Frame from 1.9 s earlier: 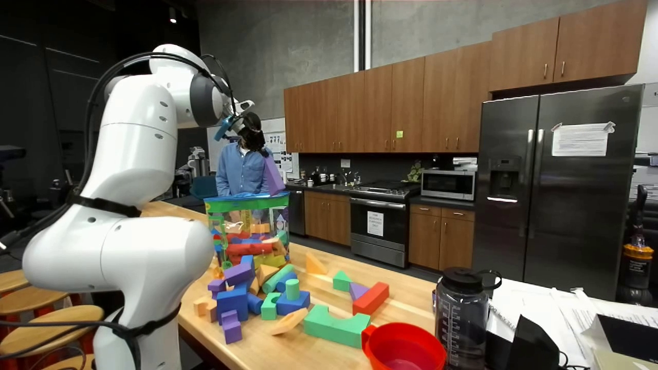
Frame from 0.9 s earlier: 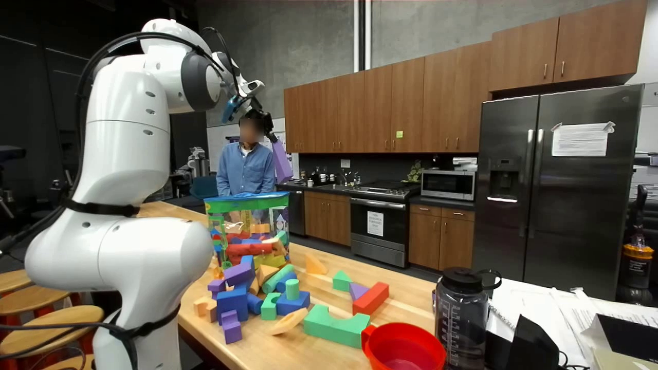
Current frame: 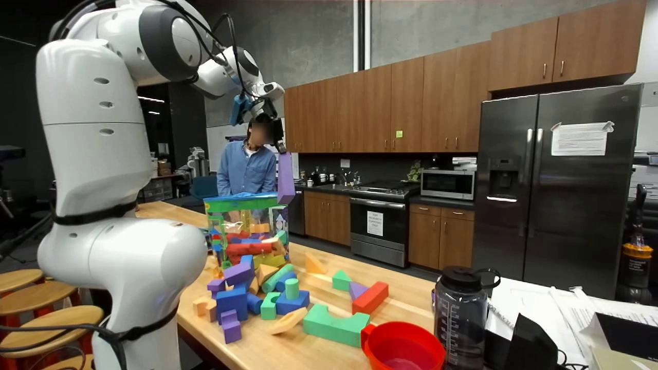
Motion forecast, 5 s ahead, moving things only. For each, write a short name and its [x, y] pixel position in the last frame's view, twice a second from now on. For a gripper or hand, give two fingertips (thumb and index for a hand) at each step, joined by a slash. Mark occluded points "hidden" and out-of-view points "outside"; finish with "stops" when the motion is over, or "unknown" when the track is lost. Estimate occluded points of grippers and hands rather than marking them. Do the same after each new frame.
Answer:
purple triangular foam block: [286, 178] [281, 188] [269, 210] [277, 216] [284, 222] [287, 229] [293, 234] [297, 240] [298, 246] [300, 251] [303, 256]
human hand on the left: outside outside outside outside outside outside [311, 226]/[309, 231] [325, 225]/[324, 230] [350, 223]/[349, 227] [343, 221]/[342, 226] [337, 219]/[335, 224]
human hand on the right: outside outside outside outside outside outside [314, 226]/[315, 230] [330, 225]/[330, 231] [357, 224]/[357, 231] [350, 223]/[350, 230] [344, 222]/[344, 229]
gripper: [284, 154]/[284, 154] [280, 163]/[280, 163] [273, 185]/[273, 185] [282, 195]/[282, 195] [288, 199]/[288, 199] [289, 207]/[289, 207] [293, 213]/[293, 213] [297, 216]/[296, 216] [297, 223]/[297, 223] [302, 232]/[301, 232] [304, 234]/[303, 234]

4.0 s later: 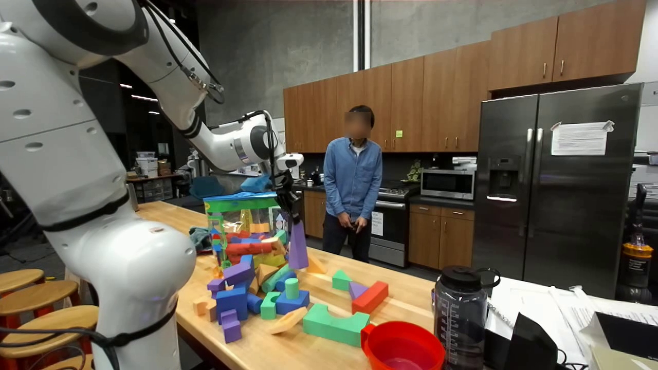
purple triangular foam block: [298, 246] [300, 251] [303, 256] [304, 261] [303, 264] [303, 263] [304, 263] [307, 256] [307, 257] [305, 260] [304, 263]
human hand on the left: [350, 223]/[349, 227] [343, 221]/[342, 226] [337, 219]/[335, 224] stops
human hand on the right: [357, 224]/[357, 231] [350, 223]/[350, 230] [344, 222]/[344, 229] stops
gripper: [297, 223]/[297, 223] [302, 232]/[301, 232] [304, 234]/[303, 234] [303, 239]/[302, 239] [302, 241]/[301, 241] [302, 240]/[301, 240] [302, 240]/[301, 240] [305, 233]/[305, 233] [303, 237]/[303, 236] stops

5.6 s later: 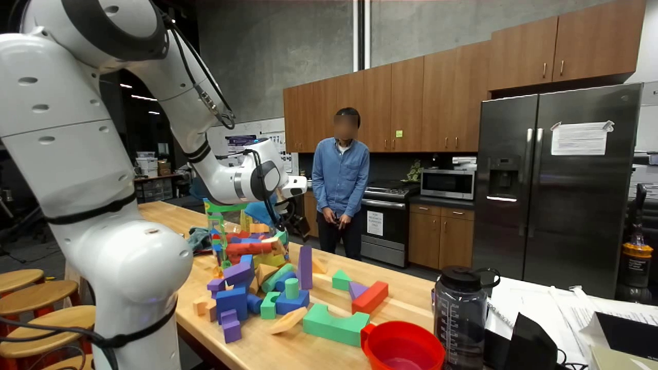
human hand on the left: [335, 218]/[333, 223] [335, 218]/[333, 223] [335, 218]/[333, 223] [335, 218]/[333, 223] [335, 218]/[333, 223] [335, 218]/[333, 223] [340, 218]/[338, 224] [346, 219]/[345, 225] [343, 221]/[342, 226] [328, 220]/[325, 227] [306, 220]/[303, 225]
human hand on the right: [341, 221]/[341, 228] [341, 221]/[341, 228] [341, 221]/[341, 228] [341, 221]/[341, 228] [341, 221]/[341, 228] [341, 221]/[341, 228] [346, 221]/[347, 228] [354, 223]/[354, 229] [367, 225]/[367, 230] [364, 223]/[366, 227] [343, 220]/[344, 224]
gripper: [306, 240]/[293, 234] [304, 241]/[288, 233] [302, 238]/[285, 232] [302, 238]/[286, 233] [301, 239]/[284, 233] [286, 247]/[271, 239] [279, 263]/[267, 253] [274, 267]/[262, 257] [268, 271]/[257, 262] [269, 273]/[258, 264] [269, 264]/[256, 255]

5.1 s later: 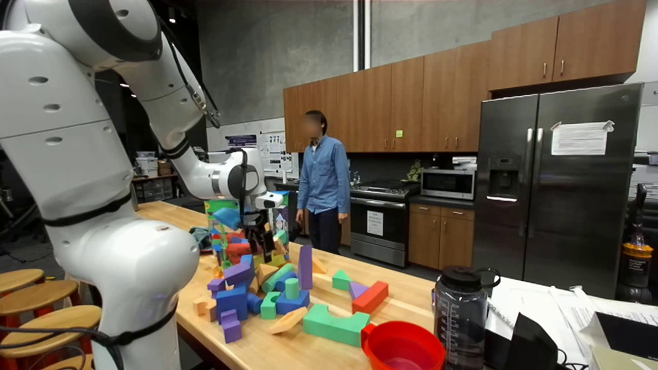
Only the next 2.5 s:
human hand on the right: [339, 220]/[340, 224] [305, 225]/[309, 228] outside outside outside outside
gripper: [269, 262]/[256, 253] [264, 258]/[253, 248] [263, 260]/[252, 249] [258, 263]/[250, 251] [248, 266]/[243, 253] [241, 261]/[239, 249]

